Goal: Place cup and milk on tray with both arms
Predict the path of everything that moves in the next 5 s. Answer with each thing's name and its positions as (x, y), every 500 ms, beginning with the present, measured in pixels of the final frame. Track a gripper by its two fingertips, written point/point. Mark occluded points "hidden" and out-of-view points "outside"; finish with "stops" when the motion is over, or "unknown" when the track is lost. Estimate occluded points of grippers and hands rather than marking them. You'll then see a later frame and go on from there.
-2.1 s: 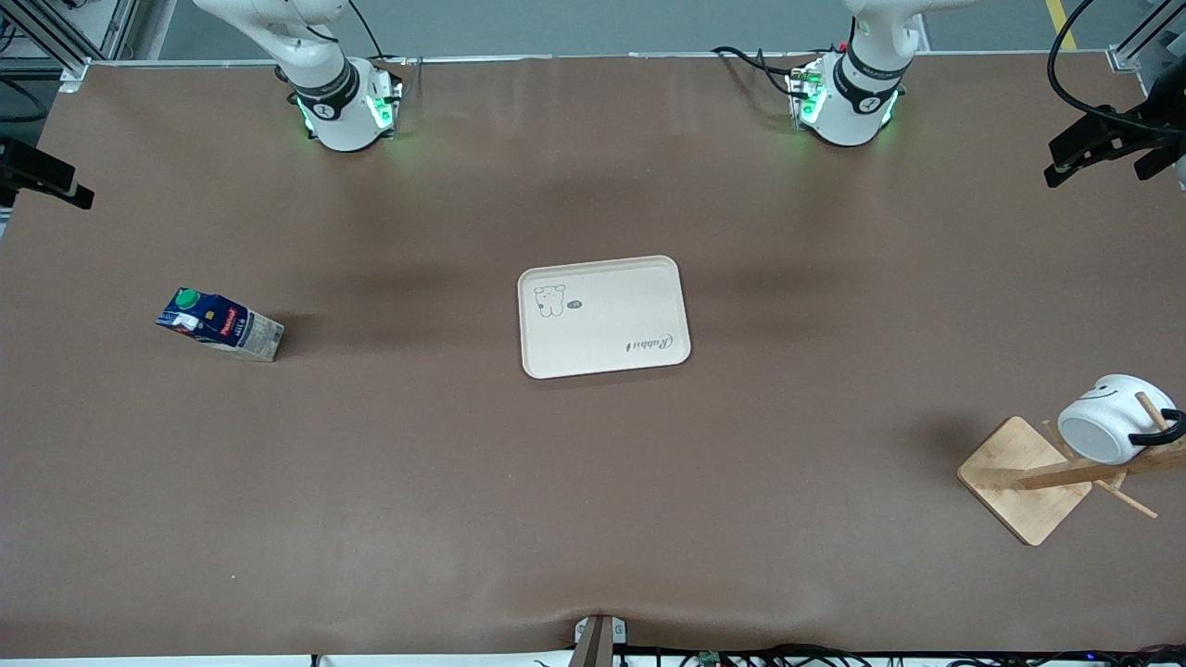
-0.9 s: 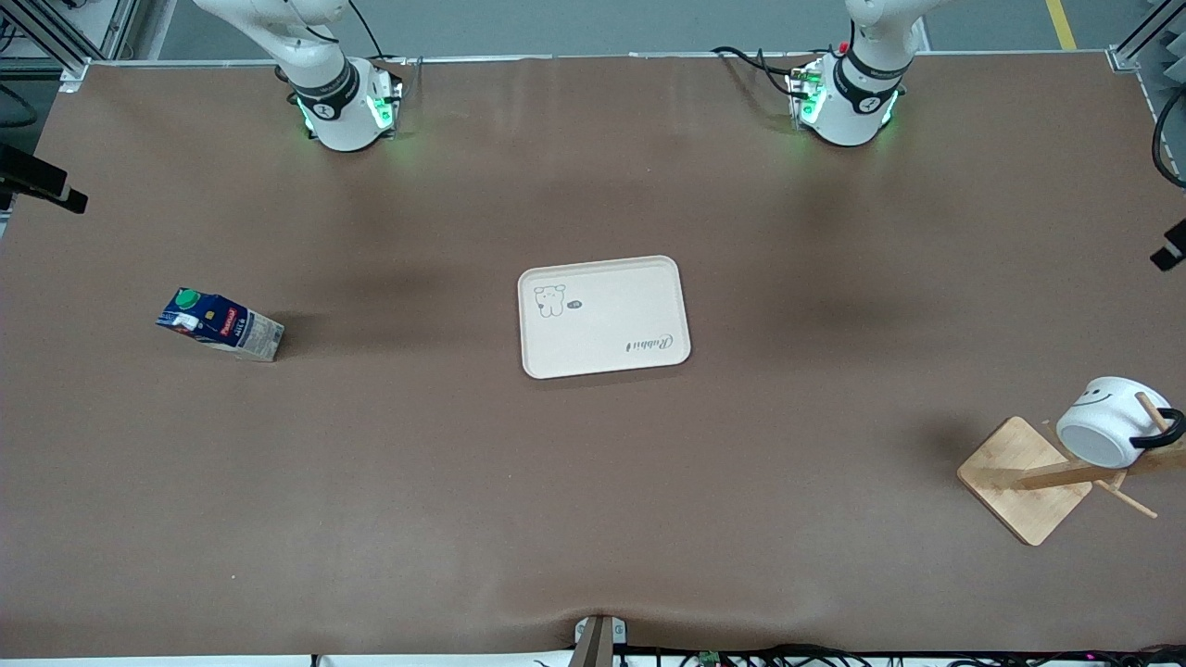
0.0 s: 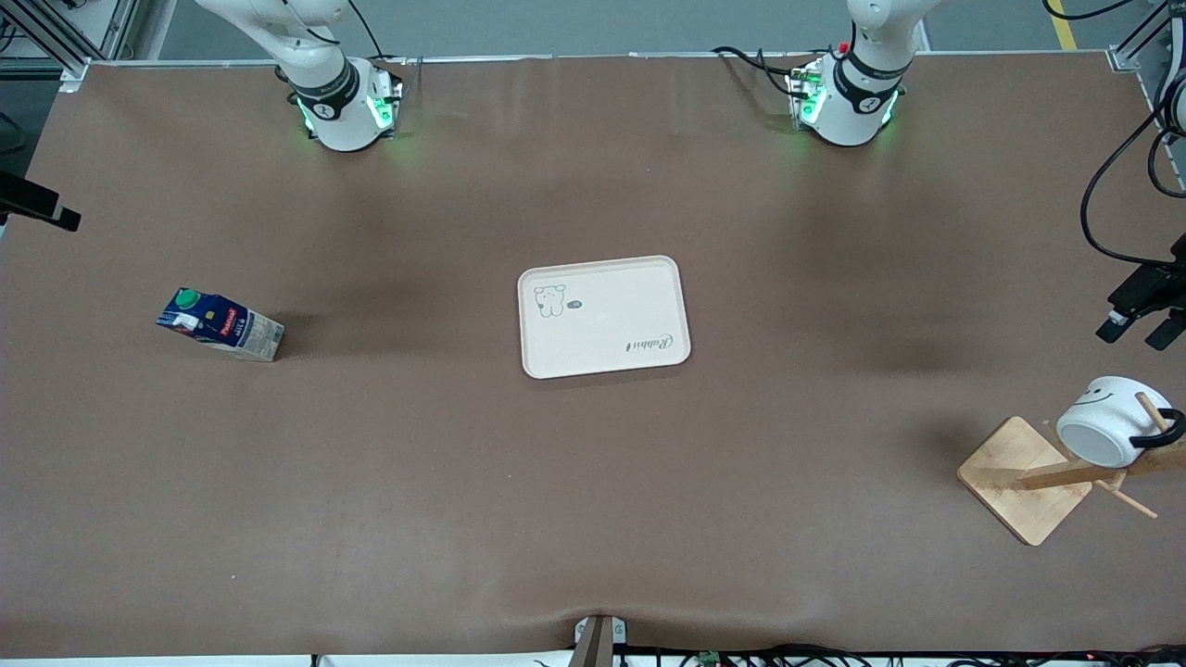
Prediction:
white smiley mug with black handle: (1117, 421) (1117, 421) (1117, 421) (1117, 426) (1110, 442) (1052, 429) (911, 377) (789, 355) (680, 324) hidden hidden
robot's left gripper: (1108, 339)/(1154, 345) (1124, 350)/(1176, 359) (1120, 364)/(1169, 375) (1091, 385)/(1122, 394) (1091, 398)/(1095, 399) (1034, 385)/(1037, 386) (932, 338)/(935, 339) (797, 321)/(800, 320) (684, 296)/(686, 294) (637, 267)/(640, 265) (641, 266)/(644, 264)
robot's right gripper: (11, 218)/(78, 224) (42, 261)/(107, 265) (71, 302)/(129, 306) (93, 302)/(149, 306) (109, 298)/(163, 302) (139, 295)/(189, 300) (149, 293)/(198, 299) (162, 295)/(208, 303) (177, 296)/(218, 305) (182, 298)/(211, 303) (190, 291)/(215, 296)

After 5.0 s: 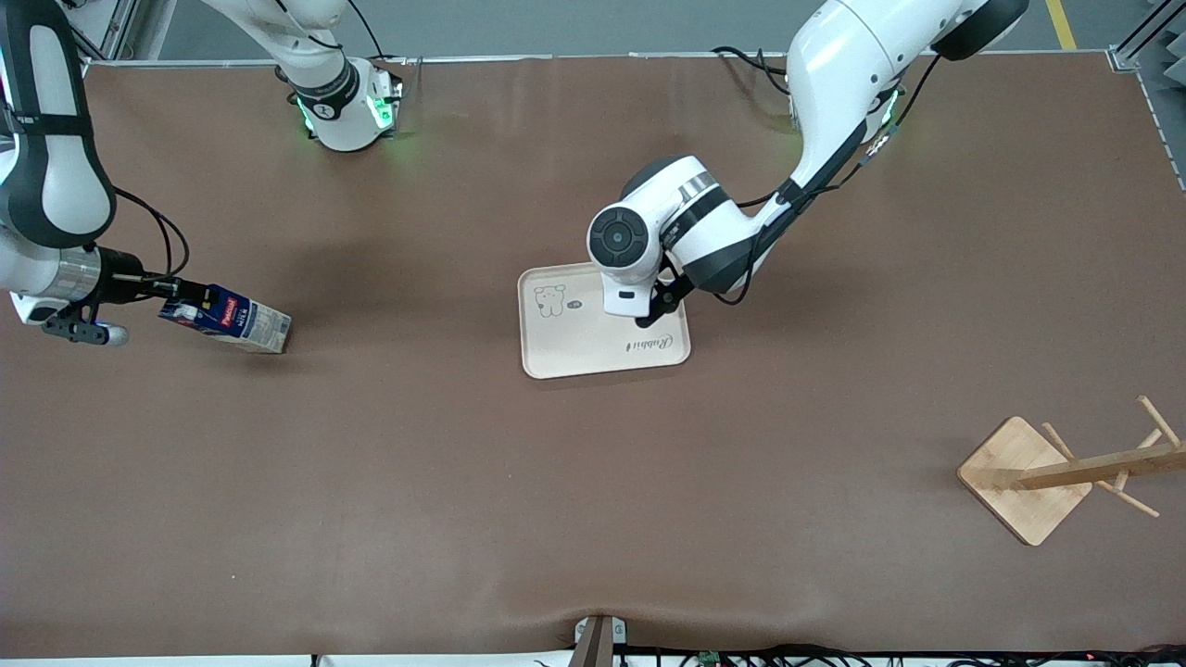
blue and white milk carton: (228, 319) (226, 313) (252, 309) (288, 308) (340, 311) (375, 321) (411, 326) (482, 330) (534, 329) (537, 314) (541, 303)
robot's left gripper: (641, 266)/(644, 264) (639, 288)/(655, 273) (684, 316)/(733, 281) (887, 290)/(960, 265) (1011, 238)/(1101, 221) (1083, 198)/(1171, 186) (1066, 184)/(1151, 174) (1056, 187)/(1139, 177) (1032, 188)/(1114, 179) (1015, 189)/(1095, 177) (1015, 189)/(1095, 177)
robot's right gripper: (190, 291)/(215, 296) (183, 288)/(210, 291) (205, 288)/(233, 286) (242, 288)/(271, 285) (299, 290)/(331, 283) (333, 295)/(366, 285) (348, 299)/(382, 290) (420, 300)/(455, 293) (522, 299)/(556, 295) (513, 294)/(546, 290) (519, 282)/(552, 279)

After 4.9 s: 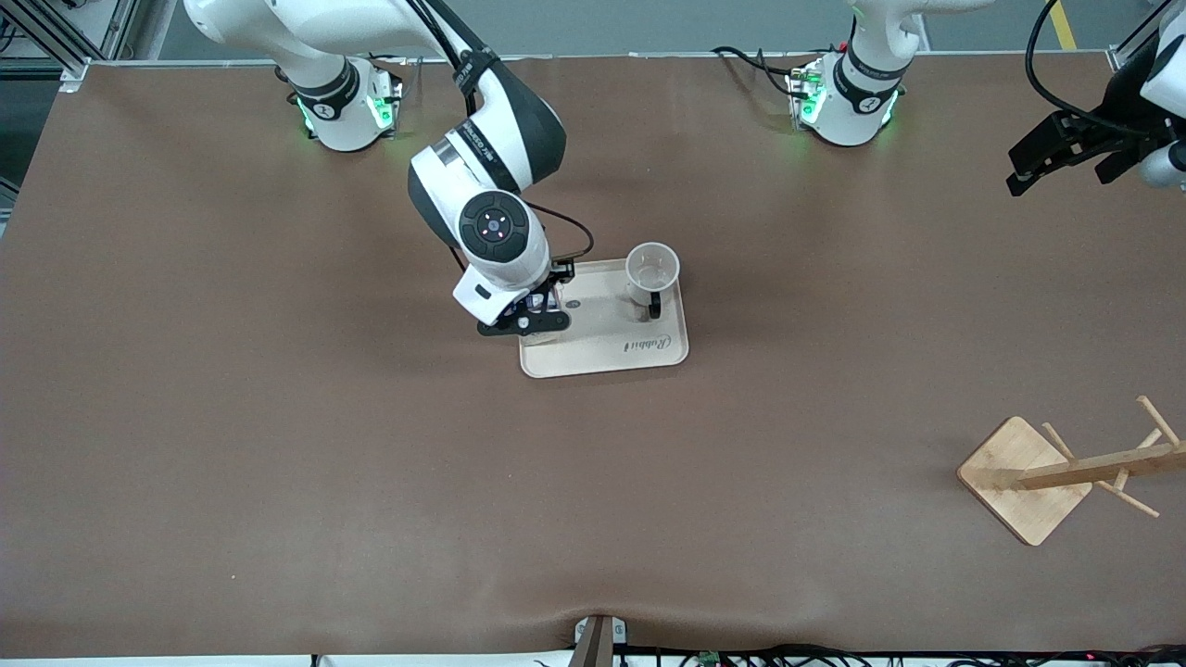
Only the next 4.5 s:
robot's right gripper: (515, 284)/(549, 282) (527, 276)/(561, 273) (537, 272)/(570, 269) (540, 273)/(575, 271) (530, 277)/(583, 274) (494, 263)/(553, 262) (313, 262)/(384, 275) (110, 244)/(190, 255) (15, 220)/(91, 236) (46, 203)/(115, 216)

